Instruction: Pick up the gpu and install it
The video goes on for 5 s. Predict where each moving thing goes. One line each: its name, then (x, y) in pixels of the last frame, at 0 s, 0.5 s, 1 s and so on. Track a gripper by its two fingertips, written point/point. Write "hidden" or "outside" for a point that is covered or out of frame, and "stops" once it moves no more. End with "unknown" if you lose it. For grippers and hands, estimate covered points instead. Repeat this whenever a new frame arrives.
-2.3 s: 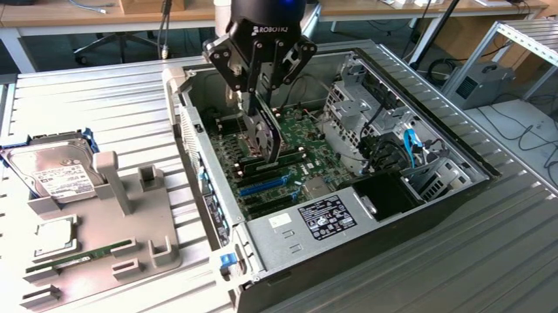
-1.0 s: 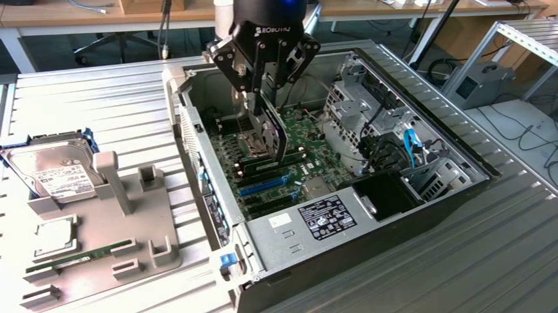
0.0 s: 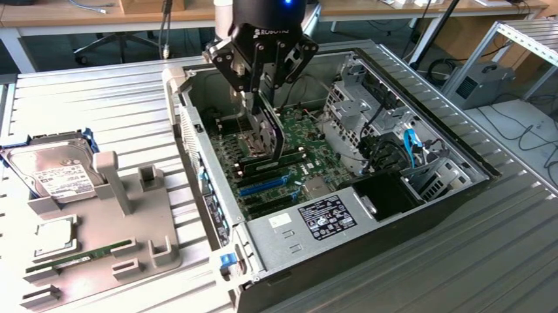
graphics card: (262, 123) (263, 124) (264, 125) (265, 127) (266, 127) (267, 128) (269, 128) (270, 128) stops
gripper: (266, 108)/(255, 110) (266, 109)/(255, 112) (267, 111)/(256, 113) (269, 112)/(258, 115) (270, 113)/(259, 116) (271, 114)/(261, 116) (272, 115)/(262, 117) (274, 116)/(263, 118) stops

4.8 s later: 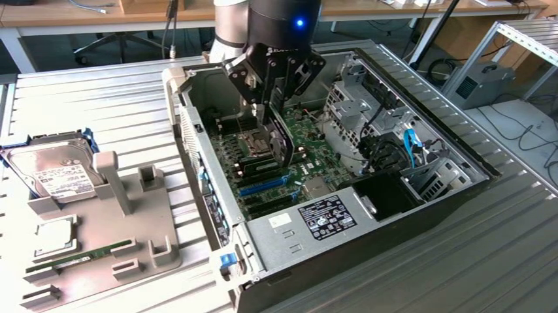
graphics card: (273, 130) (274, 131) (275, 131) (278, 132) (281, 132) (283, 132) (285, 132) (287, 132) stops
gripper: (276, 118)/(266, 120) (277, 118)/(267, 121) (278, 119)/(268, 122) (281, 119)/(270, 122) (284, 119)/(274, 121) (286, 119)/(276, 121) (288, 120)/(278, 122) (290, 120)/(280, 122) (291, 120)/(282, 123) stops

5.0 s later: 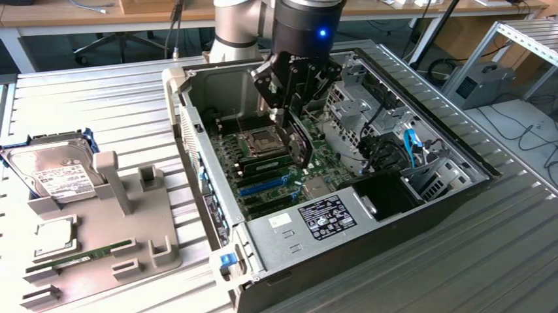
graphics card: (291, 133) (293, 133) (295, 134) (297, 134) (298, 134) (300, 134) (302, 134) (304, 134) (306, 134) stops
gripper: (294, 121)/(285, 123) (296, 122)/(286, 124) (298, 122)/(289, 124) (300, 122)/(290, 125) (301, 123)/(291, 125) (302, 123)/(293, 126) (304, 124)/(295, 126) (306, 124)/(297, 126) (309, 123)/(300, 126) stops

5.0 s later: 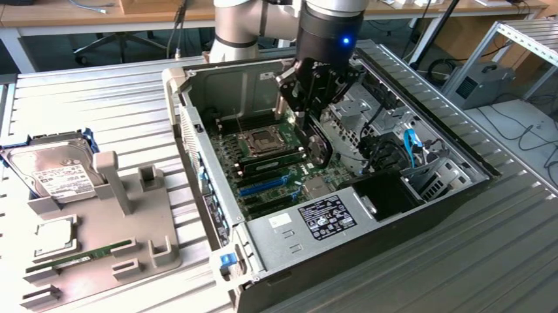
graphics card: (310, 134) (311, 134) (313, 134) (314, 134) (315, 134) (316, 135) (318, 135) (319, 135) (320, 135) stops
gripper: (313, 124)/(304, 126) (315, 124)/(306, 126) (316, 124)/(307, 126) (317, 124)/(309, 127) (318, 124)/(310, 127) (320, 125)/(311, 127) (321, 125)/(313, 127) (322, 125)/(314, 127) (324, 125)/(315, 128) (325, 126)/(317, 128) (328, 125)/(320, 127)

